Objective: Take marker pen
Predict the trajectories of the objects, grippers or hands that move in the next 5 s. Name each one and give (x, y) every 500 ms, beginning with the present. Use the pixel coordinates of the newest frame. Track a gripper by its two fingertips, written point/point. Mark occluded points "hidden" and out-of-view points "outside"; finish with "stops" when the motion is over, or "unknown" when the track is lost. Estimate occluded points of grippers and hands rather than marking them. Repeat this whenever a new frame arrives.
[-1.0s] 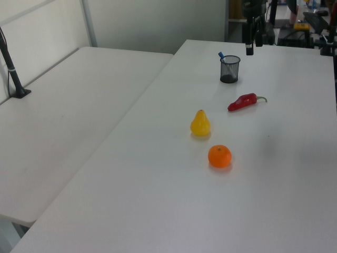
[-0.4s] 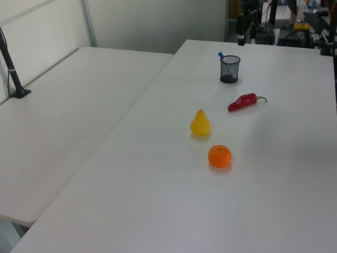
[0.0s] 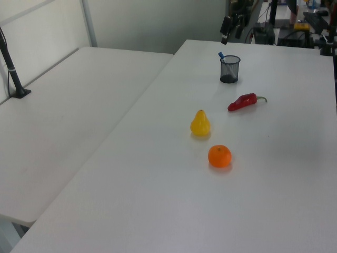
blue and white marker pen: (228, 66) (228, 66) (228, 66) (228, 66) (228, 66) (228, 66) (227, 65) (227, 55) (224, 47) (224, 45) (226, 56)
gripper: (236, 39)/(224, 44) (229, 39)/(216, 44) (229, 41)/(217, 48) (226, 42)/(218, 49) (226, 45)/(218, 53) (223, 52)/(217, 58) (219, 53)/(217, 55) (220, 43)/(218, 45) (219, 33)/(216, 34) (220, 29)/(217, 29) (220, 42)/(217, 43)

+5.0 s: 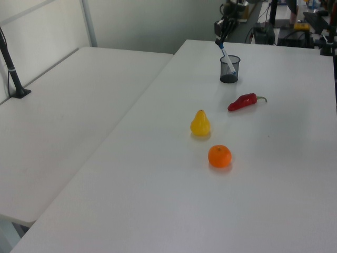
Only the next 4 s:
blue and white marker pen: (226, 57) (230, 73) (234, 87) (241, 100) (249, 119) (250, 133) (246, 146) stops
gripper: (219, 44)/(217, 44) (218, 60)/(216, 61) (219, 75)/(217, 76) (224, 90)/(223, 91) (229, 111)/(228, 113) (230, 126)/(229, 128) (231, 136)/(228, 140) (228, 123)/(222, 133) (234, 81)/(224, 91)

